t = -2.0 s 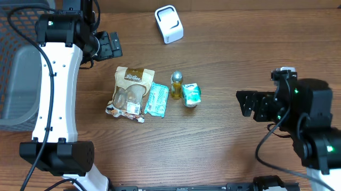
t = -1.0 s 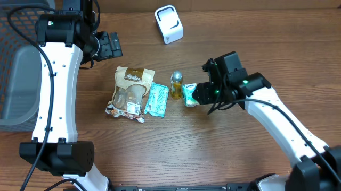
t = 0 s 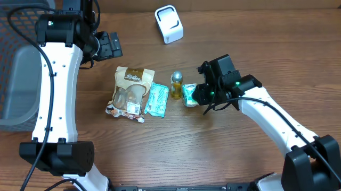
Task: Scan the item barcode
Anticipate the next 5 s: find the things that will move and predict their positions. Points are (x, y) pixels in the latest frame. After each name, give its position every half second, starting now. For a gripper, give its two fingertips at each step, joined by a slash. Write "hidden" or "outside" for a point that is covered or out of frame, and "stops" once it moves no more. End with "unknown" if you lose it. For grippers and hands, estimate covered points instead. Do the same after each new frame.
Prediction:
small teal tissue pack: (191, 93) (195, 93) (215, 90) (225, 92) (227, 96) (227, 99) (228, 99) hidden hidden hidden hidden
robot's right gripper: (195, 96)/(199, 96) (198, 95)/(198, 95) (222, 90)/(222, 90) (230, 94)/(230, 94) (227, 98)/(236, 99) (219, 88)/(231, 90) (212, 91)/(225, 92) (218, 93)/(229, 95) (219, 93)/(228, 94) (223, 95)/(228, 96) (223, 99)/(227, 99)

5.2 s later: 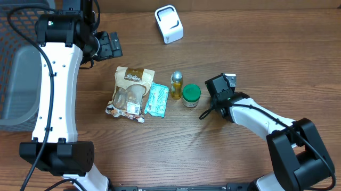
small teal tissue pack: hidden hidden (235, 91) (235, 93) (235, 96) (235, 99) (235, 100) stops
robot's right gripper: (226, 100)/(226, 100) (225, 95)/(225, 95) (231, 89)/(231, 89) (237, 92)/(237, 92) (238, 96)/(238, 96) (239, 97)/(239, 97) (237, 96)/(243, 101) (236, 95)/(244, 103) (226, 91)/(243, 96) (235, 102)/(242, 104) (230, 99)/(246, 104)

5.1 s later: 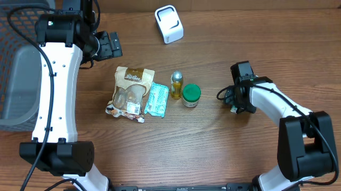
robot's right gripper: (230, 101)/(247, 106) (221, 78)/(245, 85) (205, 84)/(225, 88) (188, 88)/(208, 89) (188, 88)/(207, 88) (187, 87)/(207, 88) (189, 87)/(209, 88) (187, 91)/(208, 92) stops

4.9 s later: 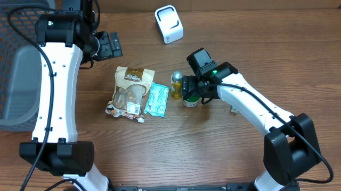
white jar with green lid: (191, 95) (191, 95) (191, 95) (191, 95) (197, 96) (203, 97) (206, 97) stops
robot's right gripper: (187, 91)/(208, 92) (186, 91)/(208, 92) (186, 90)/(208, 91) (185, 88)/(207, 89) (186, 93)/(208, 94) (195, 95)/(212, 97) (202, 94)/(220, 98) stops

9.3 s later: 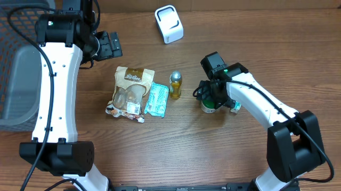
white jar with green lid: (209, 101) (209, 101) (209, 101) (209, 101) (209, 101) (211, 104) (209, 110) (203, 120) (196, 125) (191, 128) (191, 128)
robot's right gripper: (203, 98)/(225, 102) (202, 98)/(223, 102) (201, 101)/(221, 104) (202, 100)/(220, 104) (204, 101)/(220, 104) (207, 103)/(221, 105) (203, 106)/(217, 108) (192, 121)/(207, 126) (184, 122)/(198, 130) (181, 123)/(195, 131) (181, 123)/(195, 131)

